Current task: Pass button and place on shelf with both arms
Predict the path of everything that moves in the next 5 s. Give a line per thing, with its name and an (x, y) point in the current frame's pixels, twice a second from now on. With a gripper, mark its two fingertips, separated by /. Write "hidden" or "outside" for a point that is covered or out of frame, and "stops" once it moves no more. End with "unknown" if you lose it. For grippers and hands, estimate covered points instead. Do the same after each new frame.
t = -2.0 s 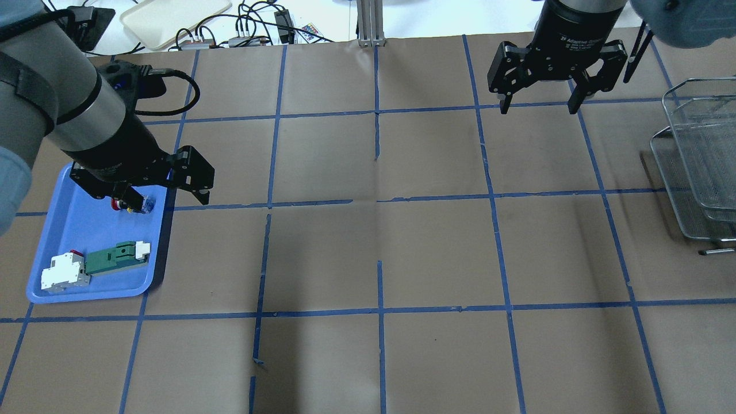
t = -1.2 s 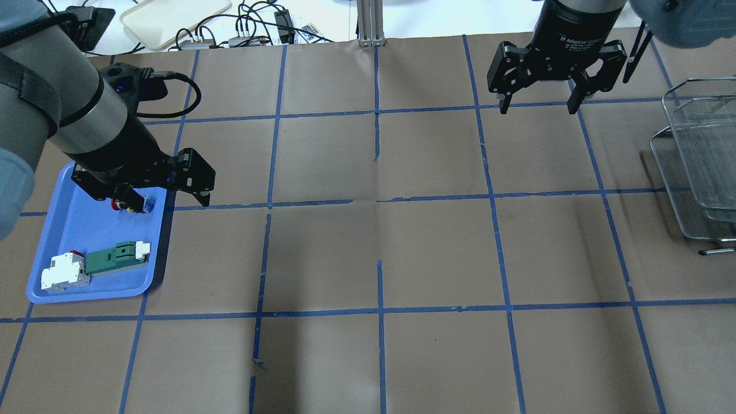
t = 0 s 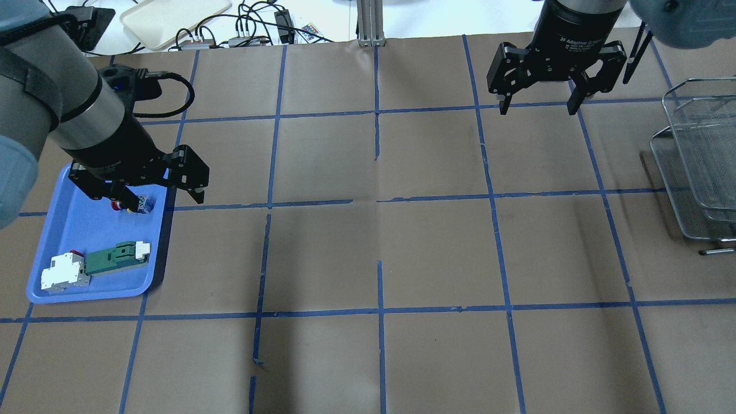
red push button: (132, 204) (132, 204) (132, 204) (132, 204) (132, 204) (132, 204) (132, 204) (132, 204) (132, 204) (133, 202) (145, 176)
robot's left gripper: (139, 205)/(199, 198) (69, 200)/(125, 179) (13, 196)/(60, 165) (30, 189)/(62, 152) (63, 177)/(79, 138) (87, 192)/(95, 154) (103, 201)/(109, 165) (116, 207)/(121, 172) (120, 212)/(126, 177) (124, 211)/(129, 184) (123, 205)/(125, 190)

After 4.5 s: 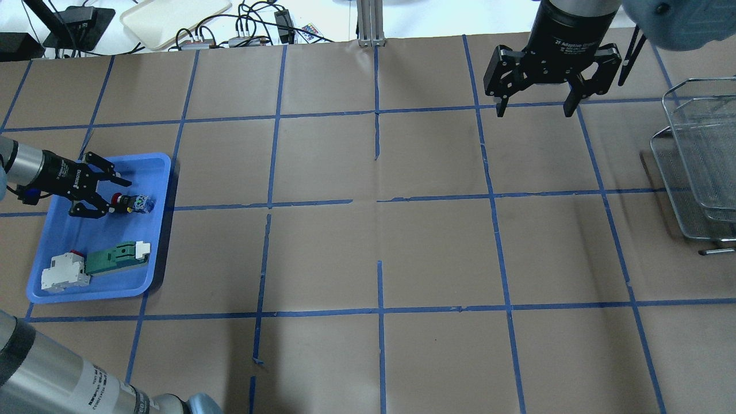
red push button: (132, 204) (144, 178) (155, 153) (212, 137) (288, 126) (364, 115) (397, 114) (419, 116) (423, 113) (428, 110) (430, 108)
robot's left gripper: (123, 212)/(128, 183) (124, 205)/(126, 190) (135, 168)/(137, 153) (215, 132)/(216, 116) (309, 124)/(308, 106) (360, 123)/(357, 105) (395, 130)/(391, 111) (408, 128)/(404, 109) (415, 125)/(410, 106) stops
robot's right gripper: (502, 113)/(564, 113) (503, 113)/(565, 112) (502, 108)/(564, 106) (499, 103)/(559, 96) (487, 105)/(531, 80) (490, 119)/(501, 75) (493, 127)/(478, 78) (470, 128)/(453, 80) (454, 134)/(445, 86) (446, 132)/(440, 85) (442, 131)/(437, 89)

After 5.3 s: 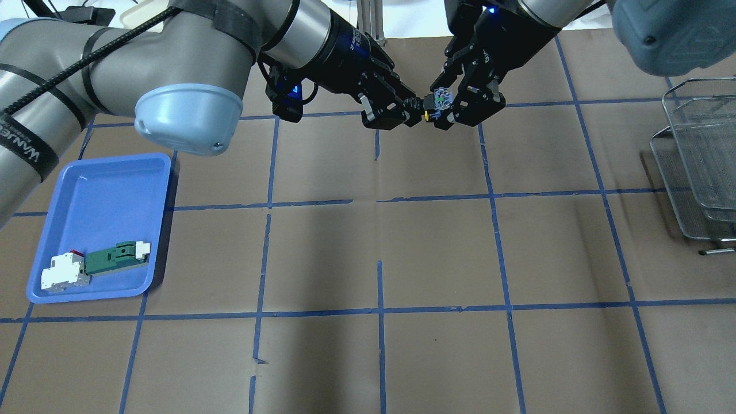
red push button: (429, 107) (419, 100) (417, 98) (426, 97) (462, 87) (587, 84) (693, 90) (730, 122) (733, 134) (727, 135) (726, 136)
robot's left gripper: (417, 121)/(412, 100) (416, 118)/(412, 100) (415, 122)/(410, 100) (409, 117)/(401, 81) (349, 92)/(340, 57) (248, 122)/(256, 86) (148, 152)/(193, 116) (118, 166)/(178, 151) (120, 186)/(180, 177) (124, 200)/(183, 196) (129, 197)/(188, 194)
robot's right gripper: (439, 128)/(435, 93) (426, 115)/(423, 93) (425, 113)/(421, 90) (425, 113)/(422, 91) (472, 102)/(468, 81) (603, 84)/(599, 64) (722, 89)/(716, 70) outside outside outside (723, 97)/(716, 52)

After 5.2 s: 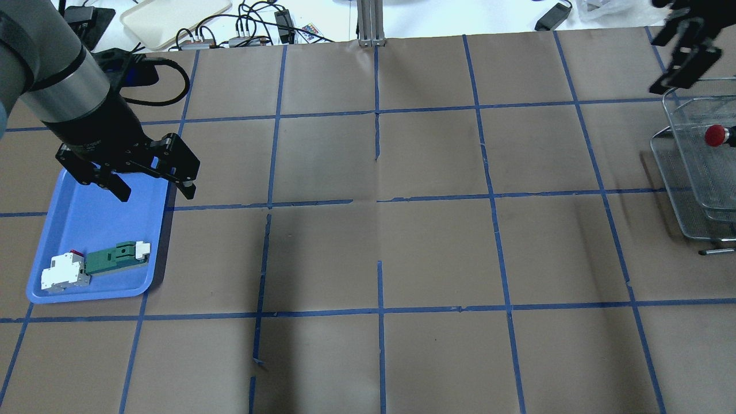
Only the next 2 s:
robot's right gripper: (659, 88)/(660, 43) (517, 84)/(551, 46) (509, 92)/(566, 73) (499, 91)/(558, 84) (506, 103)/(567, 97)

